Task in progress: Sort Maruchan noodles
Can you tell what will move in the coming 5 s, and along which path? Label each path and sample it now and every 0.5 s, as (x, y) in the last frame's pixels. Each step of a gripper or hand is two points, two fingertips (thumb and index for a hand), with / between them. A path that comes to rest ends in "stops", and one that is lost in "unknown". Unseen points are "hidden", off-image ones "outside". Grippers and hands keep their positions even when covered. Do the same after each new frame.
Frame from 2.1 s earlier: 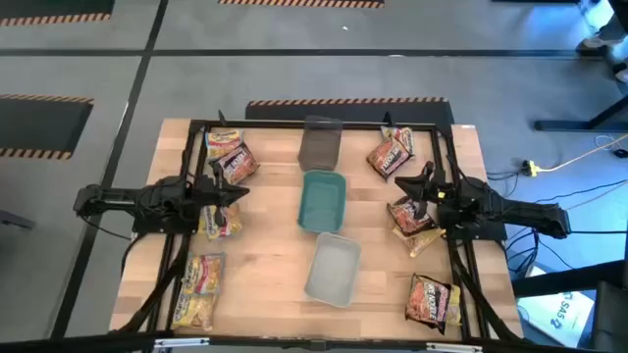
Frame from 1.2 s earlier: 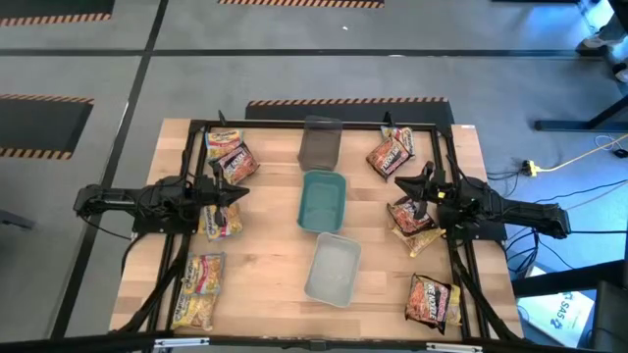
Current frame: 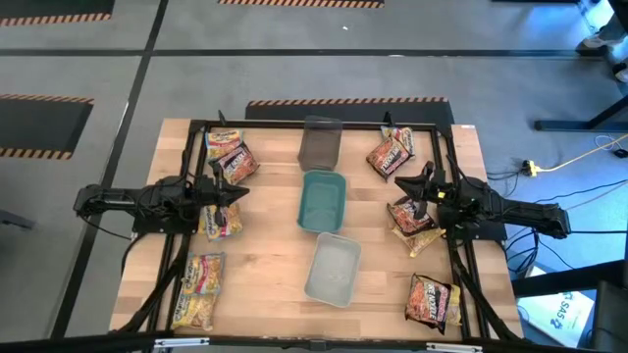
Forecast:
black and orange yakisoba noodle packet: (389, 157) (389, 157) (389, 157) (389, 157) (389, 157) (388, 157) (384, 159) (378, 162) (375, 164) (374, 165) (369, 170)
robot's left gripper: (250, 190)/(250, 191) (244, 180)/(244, 181) (236, 161)/(236, 162) (247, 163)/(247, 164) (252, 167)/(252, 167) (253, 167)/(253, 168) (253, 167)/(253, 167) (253, 167)/(253, 167) (252, 167)/(253, 167) (254, 168)/(255, 169) (259, 173)/(259, 173)
robot's right gripper: (395, 181)/(395, 179) (402, 172)/(402, 170) (405, 156)/(406, 155) (395, 140)/(397, 139) (395, 146)/(408, 141) (393, 151)/(407, 147) (389, 156)/(397, 153) (391, 155)/(393, 155) (375, 165)/(381, 159) (380, 163)/(390, 155) (369, 187)/(376, 178)

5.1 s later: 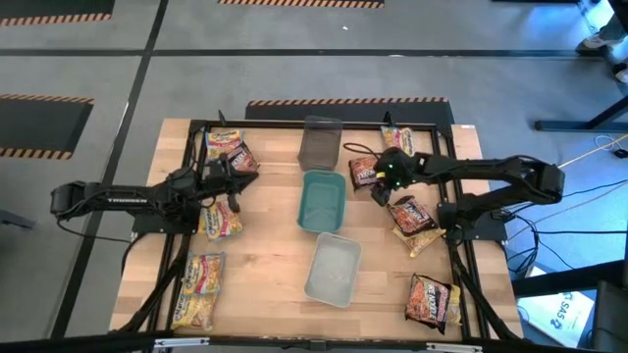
black and red noodle packet: (411, 216) (411, 215) (411, 215) (411, 215) (410, 212) (410, 208) (406, 203) (391, 190) (358, 174) (334, 174) (328, 175)
robot's left gripper: (259, 175)/(260, 175) (261, 181)/(261, 182) (260, 181)/(261, 182) (260, 181)/(260, 181) (260, 181)/(261, 181) (260, 180)/(260, 181) (260, 179)/(260, 180) (259, 170)/(261, 178) (275, 166)/(279, 175) (305, 173)/(307, 183) (315, 174)/(318, 183)
robot's right gripper: (370, 190)/(377, 181) (384, 210)/(392, 201) (385, 218)/(394, 207) (394, 222)/(402, 211) (401, 222)/(408, 212) (404, 213)/(404, 213) (403, 208)/(403, 208) (388, 197)/(388, 197) (355, 188)/(355, 187) (333, 188)/(334, 188) (327, 191)/(327, 190)

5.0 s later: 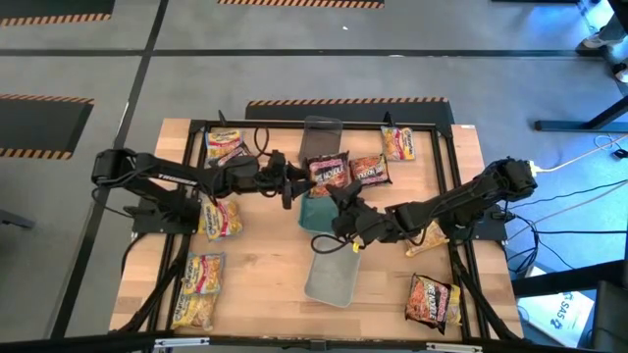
black and red noodle packet: (328, 175) (327, 174) (327, 174) (324, 179) (321, 186) (318, 192) (314, 192) (308, 179) (314, 131) (318, 123) (320, 120)
robot's left gripper: (315, 174)/(318, 183) (321, 175)/(324, 184) (322, 174)/(323, 180) (318, 172)/(319, 180) (316, 194)/(316, 203) (313, 190)/(313, 199) (312, 189)/(312, 198) (287, 182)/(287, 194) (278, 184)/(278, 196) stops
robot's right gripper: (327, 191)/(327, 190) (324, 190)/(324, 190) (321, 195)/(323, 188) (327, 212)/(332, 193) (323, 210)/(326, 190) (317, 200)/(319, 184) (316, 196)/(316, 190) (320, 184)/(320, 178) (325, 125)/(327, 119) (327, 116)/(329, 111) (324, 125)/(325, 120)

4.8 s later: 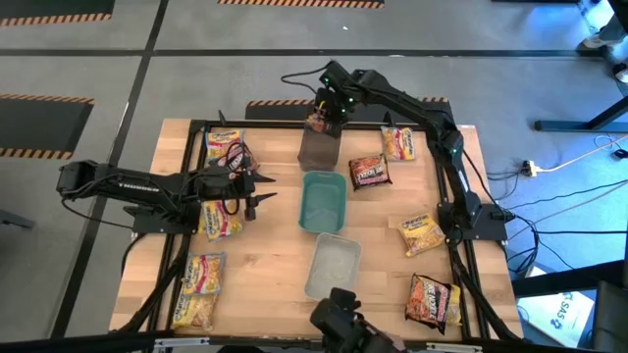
black and red noodle packet: (320, 118) (320, 124) (321, 127) stops
human hand: (359, 331)/(371, 325) (355, 327)/(367, 322) (350, 324)/(360, 317) (346, 320)/(353, 306) (346, 318)/(355, 302) outside outside outside outside outside outside
robot's left gripper: (276, 181)/(278, 193) (277, 182)/(278, 193) (277, 185)/(278, 197) (277, 185)/(278, 197) (277, 185)/(278, 197) (277, 185)/(278, 197) (278, 184)/(279, 196) (285, 187)/(286, 199) (290, 197)/(290, 208) (294, 207)/(294, 219) (303, 230)/(302, 242)
robot's right gripper: (325, 123)/(326, 118) (325, 129)/(327, 124) (326, 133)/(328, 128) (325, 134)/(328, 123) (326, 130)/(329, 119) (336, 148)/(339, 136) (368, 168)/(374, 157) (380, 214)/(386, 204) (377, 241)/(381, 229) (390, 284)/(393, 271) (420, 323)/(426, 312)

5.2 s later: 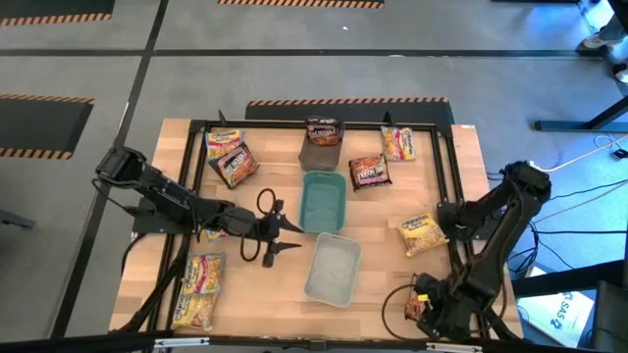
black and orange yakisoba noodle packet: (428, 302) (417, 292) (405, 292) (397, 292) (398, 292) (399, 291) (399, 292) (395, 291) stops
robot's left gripper: (304, 234)/(302, 246) (303, 238)/(301, 250) (306, 236)/(304, 249) (344, 244)/(342, 258) (375, 265)/(372, 278) (388, 283)/(383, 295) (378, 278)/(373, 290) (367, 273)/(362, 285) (367, 274)/(362, 286) (368, 275)/(364, 287) (354, 266)/(350, 278)
robot's right gripper: (426, 320)/(434, 309) (401, 304)/(405, 291) (378, 291)/(381, 277) (418, 303)/(423, 290) (431, 311)/(439, 302) (421, 304)/(429, 294) (409, 306)/(415, 294) (409, 313)/(409, 298) (402, 309)/(400, 296) (397, 300)/(397, 300) (397, 299)/(397, 299)

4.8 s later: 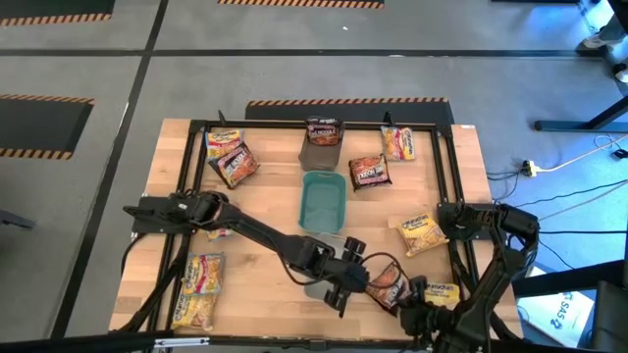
robot's left gripper: (364, 270)/(359, 282) (338, 268)/(334, 280) (325, 271)/(322, 284) (340, 289)/(336, 302) (368, 320)/(364, 333) (383, 316)/(380, 329) (385, 303)/(382, 315) (385, 302)/(382, 314) (385, 302)/(382, 314) (372, 315)/(368, 328) (327, 301)/(323, 315)
robot's right gripper: (397, 301)/(397, 301) (392, 293)/(392, 293) (408, 283)/(411, 277) (402, 289)/(410, 273) (401, 288)/(409, 273) (400, 287)/(408, 272) (399, 290)/(406, 277) (396, 296)/(399, 284) (395, 291)/(396, 289) (400, 298)/(401, 295) (386, 295)/(386, 290)

